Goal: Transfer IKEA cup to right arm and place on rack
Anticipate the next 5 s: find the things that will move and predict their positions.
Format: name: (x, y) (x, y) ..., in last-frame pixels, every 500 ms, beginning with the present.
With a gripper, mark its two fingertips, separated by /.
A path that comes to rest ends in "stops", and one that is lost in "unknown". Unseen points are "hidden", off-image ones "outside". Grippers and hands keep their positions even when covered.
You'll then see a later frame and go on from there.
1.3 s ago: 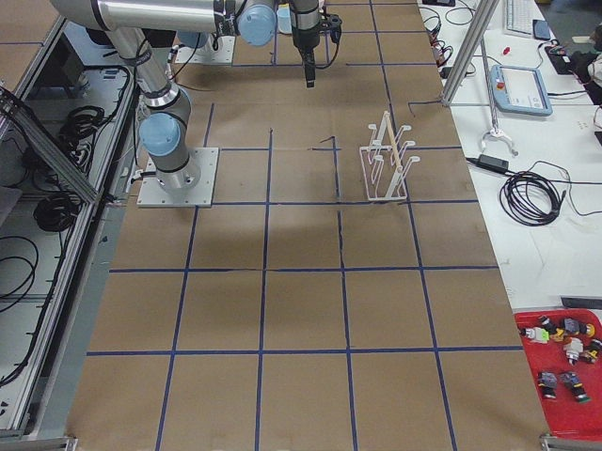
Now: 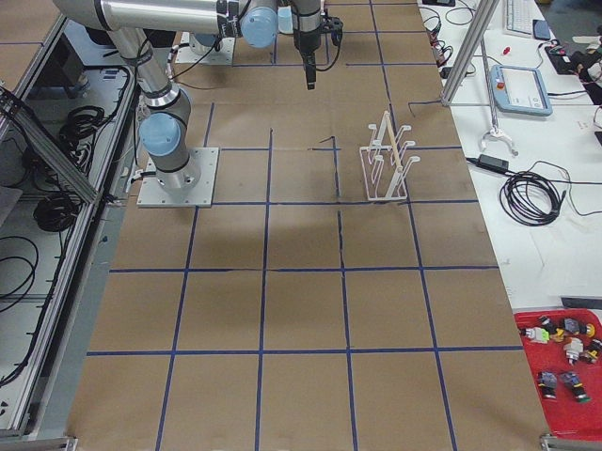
robot's left gripper: outside (326, 0)/(326, 10) (318, 11)/(319, 21) (316, 14)/(317, 23) (318, 16)/(318, 24) (320, 18)/(320, 19) (322, 6)/(322, 6) outside outside outside outside
robot's right gripper: (309, 70)/(311, 89) (309, 70)/(311, 89) (319, 64)/(318, 85) (335, 50)/(326, 75) (338, 50)/(324, 74) (337, 46)/(325, 71) (346, 50)/(334, 75) (348, 50)/(337, 75) stops

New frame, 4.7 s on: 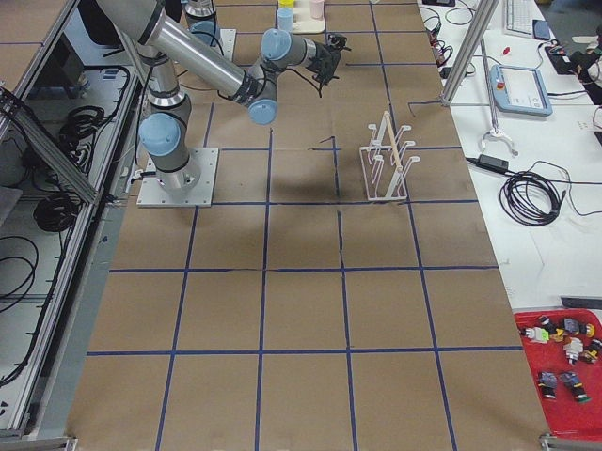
white cup: hidden (350, 12) (347, 17) (342, 27) (342, 29) (342, 32) (342, 33) (342, 32) (342, 31) (348, 33) (356, 36)
robot's left gripper: outside (351, 4)/(351, 4) (338, 19)/(337, 19) (333, 28)/(332, 28) (331, 30)/(331, 30) (331, 30)/(331, 30) (332, 30)/(331, 30) (332, 30)/(331, 30) (332, 30)/(332, 30) (337, 27)/(329, 29) (343, 21)/(323, 24)
robot's right gripper: (350, 51)/(339, 76) (349, 56)/(337, 80) (349, 54)/(336, 77) (347, 41)/(332, 62) (352, 33)/(336, 53) (353, 31)/(337, 50) (354, 28)/(339, 47) (354, 28)/(339, 46) (353, 30)/(342, 44) stops

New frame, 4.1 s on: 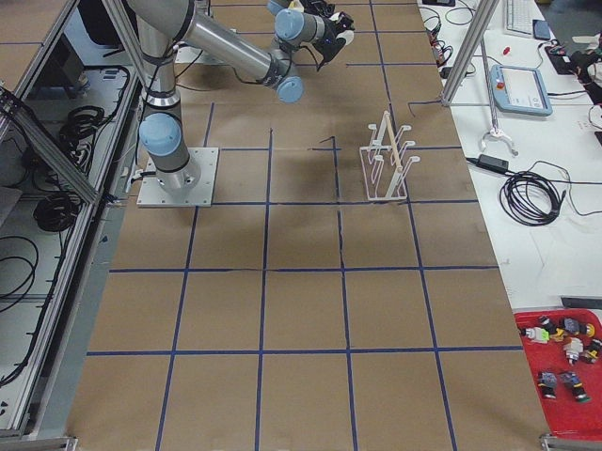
white cup: (343, 31) (351, 34) (358, 37) (366, 40) (385, 56) (405, 73) (413, 90) (415, 107) (410, 119) (405, 131) (403, 137)
robot's left gripper: (333, 29)/(332, 29) (339, 26)/(326, 28) (344, 18)/(325, 21) (353, 0)/(337, 3) outside (365, 3)/(367, 8) outside outside outside outside outside
robot's right gripper: (353, 30)/(342, 43) (353, 30)/(342, 43) (359, 28)/(349, 43) (373, 33)/(367, 53) (390, 48)/(390, 68) (410, 60)/(415, 78) (426, 83)/(433, 98) (420, 95)/(427, 110) (416, 103)/(422, 118) (413, 108)/(418, 123) (410, 105)/(417, 126)

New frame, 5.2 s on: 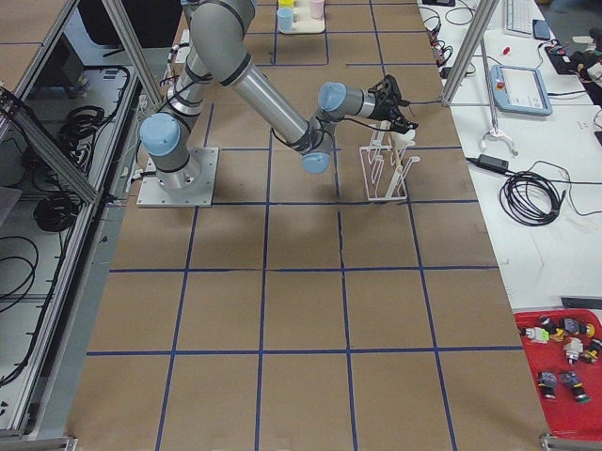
light blue cup: (285, 20) (285, 20) (285, 20) (285, 20) (285, 20) hidden hidden hidden hidden (388, 5) (369, 18)
robot's left gripper: outside (289, 7)/(288, 18) (287, 15)/(286, 25) (287, 17)/(287, 24) (291, 15)/(291, 16) outside outside outside outside outside (360, 19)/(360, 19)
robot's right gripper: (410, 106)/(418, 127) (411, 102)/(419, 123) (411, 85)/(420, 107) (409, 70)/(418, 91) (393, 50)/(401, 73) (376, 43)/(372, 73) (361, 47)/(352, 75) (357, 50)/(347, 76) (357, 51)/(347, 77) (357, 51)/(345, 75) (357, 57)/(343, 78)

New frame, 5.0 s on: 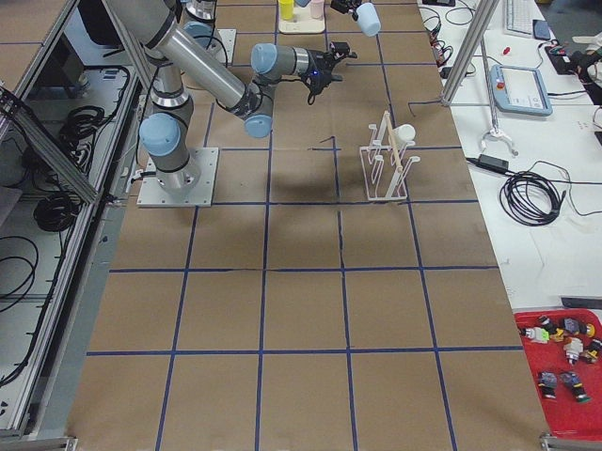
light blue cup: (368, 20) (362, 25) (361, 28) (360, 30) stops
robot's left gripper: (359, 20)/(359, 20) (353, 25)/(353, 25) (353, 28)/(353, 28) (352, 29)/(352, 29) (352, 30)/(351, 30) (351, 30)/(351, 30) (352, 30)/(351, 30) (352, 30)/(351, 30) (352, 30)/(351, 30) (358, 28)/(349, 29) (363, 22)/(342, 25)
robot's right gripper: (357, 57)/(343, 78) (354, 52)/(340, 72) (356, 42)/(341, 60) (361, 34)/(346, 53) (368, 29)/(353, 48) (370, 28)/(355, 48) (370, 28)/(355, 47) (372, 27)/(358, 45) stops

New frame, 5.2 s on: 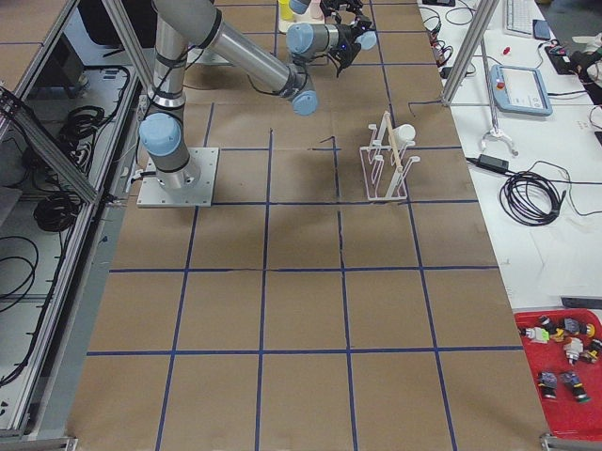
light blue cup: (364, 36) (375, 46) (389, 58) (400, 77) (409, 100) (418, 126) (422, 144) (420, 148) (415, 158) (411, 167) (411, 167)
robot's left gripper: (363, 19)/(343, 22) (373, 3)/(357, 7) outside/(382, 6) (378, 10)/(378, 19) outside/(349, 9) outside outside outside stops
robot's right gripper: (375, 31)/(364, 46) (387, 40)/(377, 58) (397, 49)/(393, 70) (405, 62)/(408, 83) (413, 91)/(420, 108) (424, 121)/(432, 137) (428, 136)/(435, 153) (424, 139)/(431, 155) (420, 141)/(427, 157) (417, 139)/(426, 161) (422, 132)/(431, 156)

